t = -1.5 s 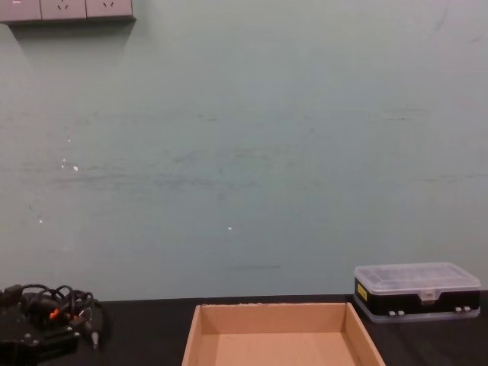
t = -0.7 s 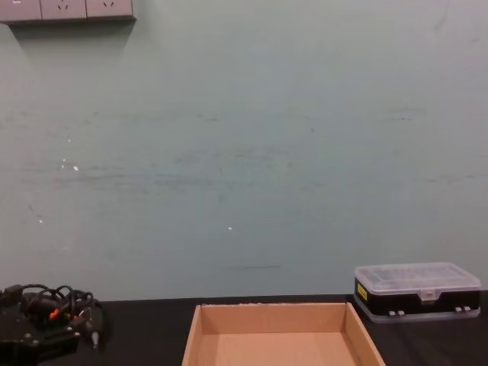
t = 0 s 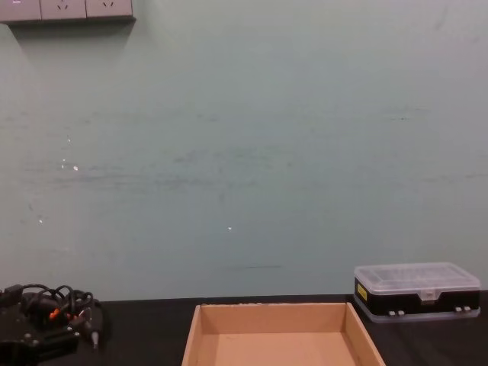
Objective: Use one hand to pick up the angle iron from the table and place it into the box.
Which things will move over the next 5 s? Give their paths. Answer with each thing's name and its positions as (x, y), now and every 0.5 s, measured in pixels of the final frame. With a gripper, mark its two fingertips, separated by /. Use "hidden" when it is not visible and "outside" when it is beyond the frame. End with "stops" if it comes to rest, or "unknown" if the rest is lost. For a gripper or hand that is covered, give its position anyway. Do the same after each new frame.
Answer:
grey angle iron: hidden hidden hidden hidden (407, 342) (374, 336) (345, 332) (340, 336) (343, 344) (347, 364) (347, 364)
robot's right gripper: outside outside outside outside/(453, 344) (386, 338)/(406, 306) (349, 327)/(369, 298) (327, 338)/(348, 310) (324, 341)/(345, 314) (325, 340)/(346, 313) (323, 346)/(351, 309) (325, 343)/(352, 305)

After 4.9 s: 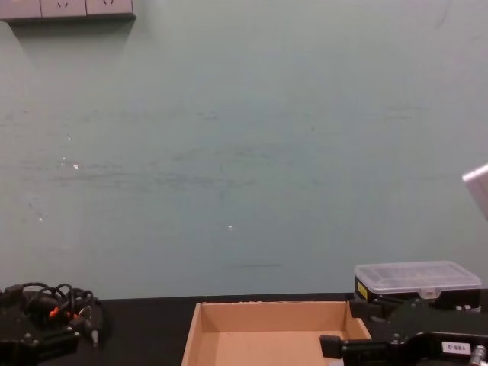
robot's right gripper: (324, 345)/(352, 308) (324, 350)/(346, 305) outside/(334, 344) outside outside outside outside outside outside outside outside

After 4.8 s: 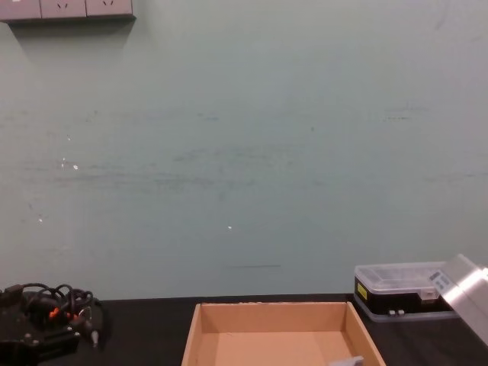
robot's right gripper: outside outside outside (284, 327)/(298, 309) (280, 333)/(296, 318) (278, 340)/(294, 325) (274, 343)/(296, 321) (270, 349)/(302, 317) (275, 343)/(303, 309) outside/(303, 342) outside

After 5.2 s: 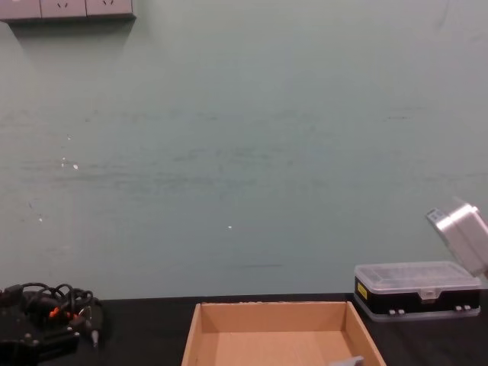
robot's right gripper: outside outside outside outside outside outside outside outside (267, 326)/(279, 311) (270, 322)/(284, 310) (271, 325)/(285, 313)

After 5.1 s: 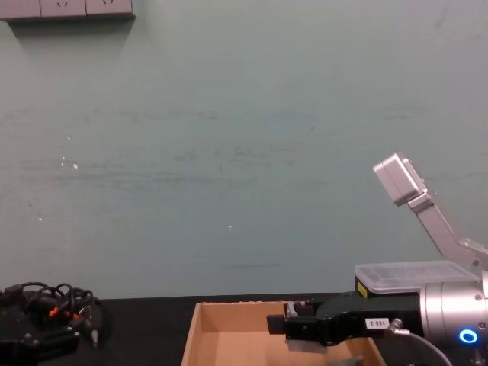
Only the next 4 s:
grey angle iron: (302, 332) (292, 358) stops
robot's right gripper: (271, 325)/(285, 313) (265, 329)/(289, 309) (263, 332)/(293, 307) (275, 291)/(314, 268) (325, 289)/(374, 273) (367, 312)/(420, 299) stops

